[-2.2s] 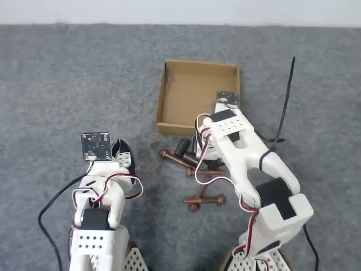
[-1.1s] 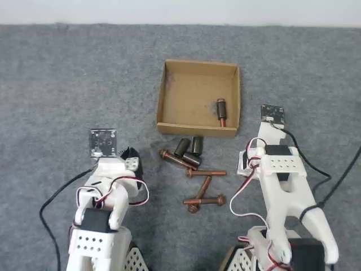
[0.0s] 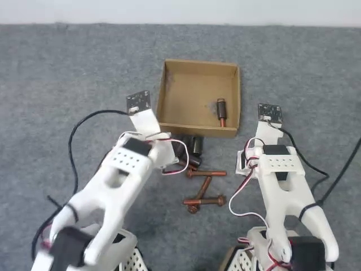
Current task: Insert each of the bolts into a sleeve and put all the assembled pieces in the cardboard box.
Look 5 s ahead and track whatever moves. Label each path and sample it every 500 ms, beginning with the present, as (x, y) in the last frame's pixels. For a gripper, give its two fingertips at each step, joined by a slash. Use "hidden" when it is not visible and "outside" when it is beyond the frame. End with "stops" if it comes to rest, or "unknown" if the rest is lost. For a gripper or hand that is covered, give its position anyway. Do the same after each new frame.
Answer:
copper bolt: (179, 160) (181, 158) (182, 158) (181, 158) (177, 159) (172, 161) (170, 162) (164, 163) (154, 164) (150, 165) (150, 165)
black sleeve: (184, 146) (191, 144) (192, 143) (192, 143) stops
black sleeve: (197, 145) (204, 144) (207, 144) stops
left gripper: (163, 155)/(178, 147) (169, 157)/(185, 148) (172, 157)/(185, 148) (171, 156)/(181, 148) (162, 154)/(172, 147) (151, 151)/(162, 146) (155, 154)/(167, 149) (157, 156)/(170, 152) (150, 154)/(162, 153) (147, 154)/(160, 154) (147, 154)/(160, 155)

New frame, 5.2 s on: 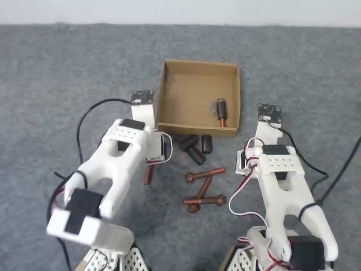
copper bolt: (151, 165) (151, 165) (146, 164) (139, 161) stops
black sleeve: hidden hidden hidden hidden hidden hidden hidden hidden (256, 108) (256, 84) (247, 76)
left gripper: (147, 155)/(160, 155) (147, 154)/(158, 154) (142, 153)/(151, 153) (135, 151)/(142, 150) stops
right gripper: (250, 164)/(262, 164) (250, 164)/(262, 164) (250, 164)/(262, 164) (250, 165)/(262, 166) (250, 170)/(261, 171) (250, 175)/(261, 176) (250, 168)/(261, 168) (249, 145)/(261, 146) (250, 109)/(262, 111) (249, 85)/(262, 88) (240, 77)/(253, 79)

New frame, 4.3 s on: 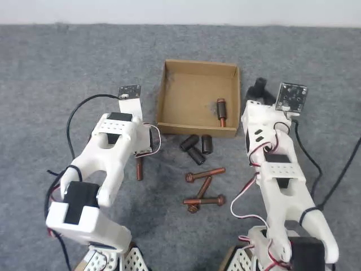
copper bolt: (139, 161) (139, 161) (139, 161) (139, 161) (137, 152) (133, 137) (130, 122) (134, 106) (152, 117) (157, 127) (156, 131)
black sleeve: (259, 87) (251, 79) (230, 96) (202, 125) (188, 138) (183, 144) (179, 149) (175, 152) (170, 156) (168, 160) (168, 160)
left gripper: (135, 151)/(143, 151) (135, 151)/(143, 151) (135, 151)/(143, 151) (135, 151)/(143, 151) (133, 142)/(141, 142) (129, 128)/(137, 127) (125, 113)/(133, 111) (128, 99)/(136, 97) (148, 112)/(156, 112) (152, 121)/(161, 121) (151, 125)/(160, 125)
right gripper: (252, 88)/(265, 91) (244, 80)/(256, 82) (223, 98)/(236, 98) (196, 128)/(208, 126) (182, 143)/(194, 140) (177, 149)/(189, 145) (173, 154)/(185, 149) (169, 156)/(181, 152) (164, 161)/(176, 156) (163, 164)/(174, 159) (163, 164)/(174, 159)

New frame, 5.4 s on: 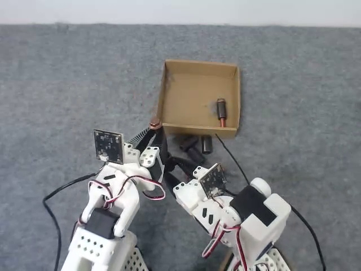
copper bolt: (156, 134) (159, 138) (162, 142) (164, 146) (165, 151) (167, 156) (169, 159) (170, 159) (170, 159) (177, 151) (192, 130)
black sleeve: (168, 160) (168, 160) (169, 159) (169, 159) (169, 159) (169, 158) (170, 158) (170, 158) (170, 158) (177, 150) (192, 129)
left gripper: (151, 128)/(160, 128) (154, 132)/(163, 132) (157, 136)/(166, 136) (159, 141)/(168, 142) (160, 146)/(169, 147) (160, 150)/(175, 153) (158, 151)/(181, 157) (146, 144)/(167, 147) (126, 142)/(140, 142) (104, 149)/(108, 148) (99, 154)/(103, 153)
right gripper: (163, 164)/(174, 159) (163, 164)/(175, 159) (164, 164)/(175, 159) (164, 163)/(175, 158) (164, 163)/(175, 158) (165, 163)/(176, 158) (165, 162)/(177, 157) (165, 162)/(177, 157) (165, 162)/(177, 157) (172, 154)/(184, 150) (186, 132)/(198, 129)

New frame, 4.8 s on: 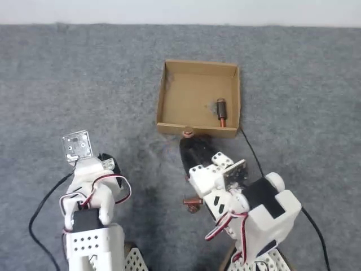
copper bolt: (188, 140) (197, 115) (207, 90) (206, 88) (203, 93) (210, 102) hidden hidden (213, 112) stops
black sleeve: (188, 139) (197, 113) (207, 87) (206, 85) (202, 90) (209, 99) hidden hidden (212, 110) stops
copper bolt with black sleeve: (222, 112) hidden hidden hidden hidden hidden hidden hidden hidden (230, 113) (230, 113)
right gripper: (182, 142)/(194, 139) (191, 116)/(204, 113) (201, 89)/(213, 88) (200, 87)/(212, 86) (197, 92)/(209, 90) (204, 100)/(215, 98) (206, 111)/(219, 109) (206, 110)/(224, 107) (205, 126)/(221, 122) (195, 158)/(209, 150) (192, 160)/(206, 152)

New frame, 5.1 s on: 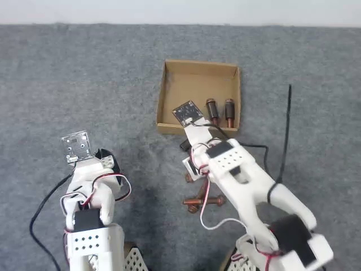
left gripper: (98, 151)/(102, 150) (98, 151)/(102, 150) (98, 151)/(102, 150) (98, 151)/(102, 150) (98, 151)/(102, 150) (98, 151)/(102, 150) (101, 147)/(106, 145) (125, 151)/(132, 150) (160, 168)/(170, 169) (183, 178)/(194, 179) (179, 177)/(191, 178)
right gripper: (192, 161)/(205, 152) (192, 160)/(204, 151) (192, 159)/(203, 151) (202, 158)/(213, 153) (228, 159)/(239, 157) (253, 160)/(265, 162) (256, 158)/(268, 159) stops

